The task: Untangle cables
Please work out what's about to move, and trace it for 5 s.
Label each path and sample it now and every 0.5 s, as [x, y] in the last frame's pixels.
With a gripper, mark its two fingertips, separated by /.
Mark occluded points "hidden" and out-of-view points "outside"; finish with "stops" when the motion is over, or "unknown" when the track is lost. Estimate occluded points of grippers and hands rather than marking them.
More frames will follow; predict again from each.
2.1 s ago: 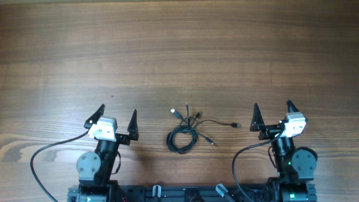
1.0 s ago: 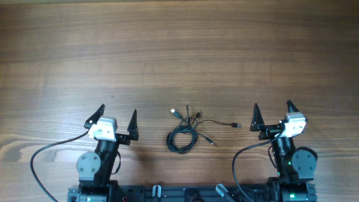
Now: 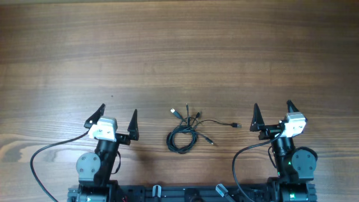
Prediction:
tangled black cable bundle: [188, 132] [188, 132] [188, 132] [188, 132] [188, 132] [188, 132] [188, 132] [188, 131] [188, 121] [196, 99] [202, 88]
robot's left gripper: [105, 105]/[135, 110] [110, 107]/[139, 115] [128, 108]/[153, 116] [161, 121]/[182, 137] [154, 119]/[175, 134] [161, 123]/[180, 140] [161, 123]/[180, 140] [167, 121]/[178, 131] [172, 125]/[172, 125] [179, 91]/[179, 91] [185, 86]/[185, 86]

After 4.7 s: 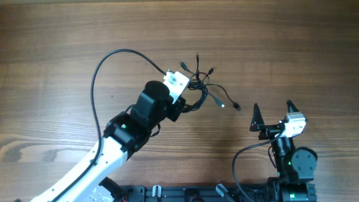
tangled black cable bundle: [199, 90] [205, 87] [214, 98] [217, 97] [217, 89] [222, 86] [229, 88] [235, 89] [232, 85] [230, 82] [224, 80]
robot's left gripper: [181, 89]/[181, 89] [186, 83]/[187, 83] [199, 89]/[199, 89] [208, 86]/[208, 87] [206, 78]/[206, 78] [206, 78]/[206, 78] [208, 81]/[208, 82] [222, 89]/[222, 90] [216, 82]/[216, 82] [206, 82]/[207, 83] [204, 83]/[204, 83]
robot's right gripper: [256, 104]/[287, 101] [249, 107]/[272, 101] [243, 100]/[266, 95] [238, 101]/[255, 95] [239, 101]/[257, 95] [240, 100]/[257, 97] [241, 94]/[257, 89] [251, 87]/[270, 90] [259, 87]/[284, 95] [260, 88]/[287, 97] [260, 89]/[287, 98]

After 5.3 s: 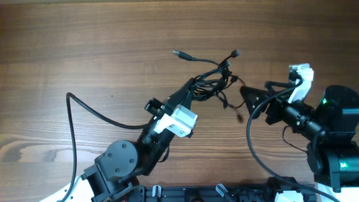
tangled black cable bundle: [216, 80] [219, 83] [226, 93] [237, 102] [246, 104] [236, 95] [226, 86] [210, 76] [212, 76] [222, 84] [228, 94]
robot's left gripper: [194, 79]/[194, 79] [197, 79]/[197, 79] [210, 88]/[211, 88] [223, 98]/[223, 98] [231, 113]/[231, 113] [231, 118]/[231, 118] [206, 87]/[206, 87] [195, 80]/[195, 80] [198, 80]/[198, 80] [209, 88]/[209, 88] [217, 95]/[217, 95]
robot's right gripper: [241, 88]/[264, 83] [234, 96]/[249, 80] [238, 91]/[260, 70] [244, 80]/[259, 66] [266, 54]/[283, 50] [277, 44]/[301, 50] [260, 65]/[282, 71] [245, 80]/[261, 86] [242, 79]/[251, 96] [241, 75]/[248, 91] [247, 81]/[247, 82]

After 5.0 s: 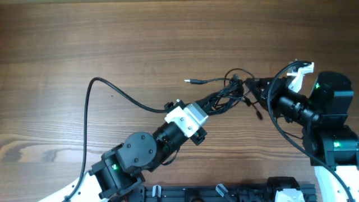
tangled black cable bundle: [228, 94] [226, 91] [224, 87] [224, 85] [223, 85] [226, 89] [221, 85] [214, 79] [208, 75] [199, 68] [199, 67]
robot's left gripper: [217, 95]/[217, 95] [213, 92]/[213, 92] [211, 88]/[211, 88] [210, 86]/[211, 86] [212, 87]/[212, 87] [215, 90]/[215, 90] [206, 83]/[206, 83] [198, 78]/[198, 78] [191, 73]/[191, 73] [182, 70]/[182, 70] [181, 70]/[181, 70]
robot's right gripper: [247, 81]/[247, 82] [244, 71]/[255, 84] [239, 81]/[249, 98] [236, 86]/[239, 105] [238, 90]/[240, 99] [242, 86]/[243, 92] [243, 84]/[250, 90] [242, 86]/[250, 88] [241, 86]/[249, 86] [239, 88]/[248, 81] [233, 92]/[237, 86]

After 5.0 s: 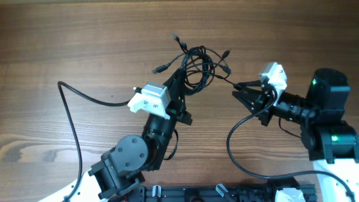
tangled black cable bundle: [199, 67] [205, 71] [217, 75] [232, 81] [233, 81] [214, 70] [210, 80] [222, 108] [235, 136] [235, 136] [227, 137]
robot's left gripper: [181, 70]/[181, 70] [183, 71]/[183, 71] [210, 81]/[210, 81] [229, 89]/[229, 89] [231, 89]/[231, 89] [203, 70]/[203, 70] [220, 101]/[220, 102] [224, 120]/[224, 120] [228, 148]/[228, 148] [224, 149]/[223, 149] [215, 132]/[215, 132]
robot's right gripper: [233, 92]/[237, 86] [230, 92]/[231, 91] [232, 78]/[232, 78] [232, 78]/[232, 77] [228, 92]/[240, 60] [228, 95]/[244, 69] [252, 78]/[284, 65] [241, 98]/[269, 77] [237, 91]/[262, 70] [253, 72]/[283, 72] [261, 76]/[290, 79]

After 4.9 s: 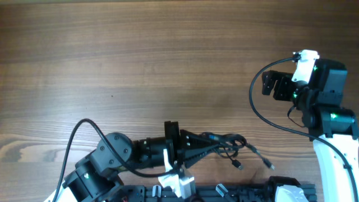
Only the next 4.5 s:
tangled black cable bundle: [231, 146] [213, 104] [219, 98] [233, 100] [237, 99] [239, 105] [241, 113] [243, 121] [242, 115] [241, 112]
robot's left gripper: [217, 143]/[217, 143] [200, 103]/[200, 103] [208, 93]/[208, 93] [233, 102]/[235, 106] [185, 73]/[208, 90] [208, 92]/[224, 110] [221, 107]/[231, 122] [242, 136]/[243, 139] [246, 127]/[246, 127] [235, 98]/[235, 98]
robot's right gripper: [264, 75]/[293, 79] [247, 75]/[272, 71] [236, 100]/[254, 75] [243, 91]/[243, 91] [246, 84]/[246, 84] [239, 99]/[240, 98] stops

